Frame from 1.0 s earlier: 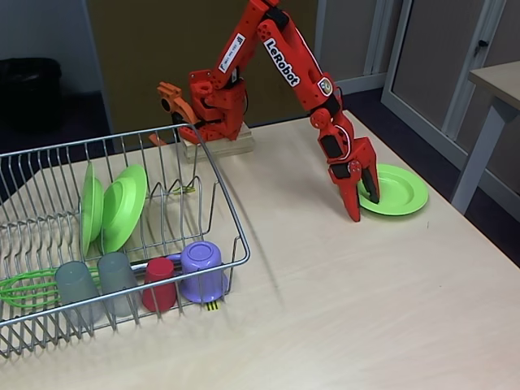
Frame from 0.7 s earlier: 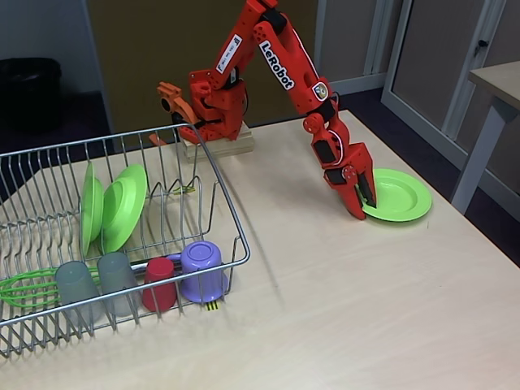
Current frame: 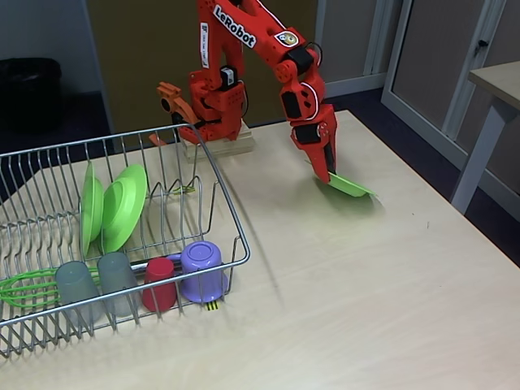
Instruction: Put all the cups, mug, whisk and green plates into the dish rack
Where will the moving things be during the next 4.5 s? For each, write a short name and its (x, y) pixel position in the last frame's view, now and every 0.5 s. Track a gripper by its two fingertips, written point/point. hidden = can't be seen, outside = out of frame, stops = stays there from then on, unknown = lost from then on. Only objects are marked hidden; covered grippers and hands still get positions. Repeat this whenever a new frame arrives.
green plate: (343, 181) (316, 172) (290, 148) (264, 116) (209, 139) (178, 161) (169, 176) (165, 191) (162, 199) (162, 202)
gripper: (333, 179)/(332, 180) (315, 158)/(315, 158) (311, 131)/(311, 131) (283, 79)/(283, 79) (203, 115)/(203, 115) (177, 131)/(177, 131) (169, 147)/(169, 147) (174, 161)/(174, 161) (172, 168)/(164, 168) (200, 156)/(194, 152)

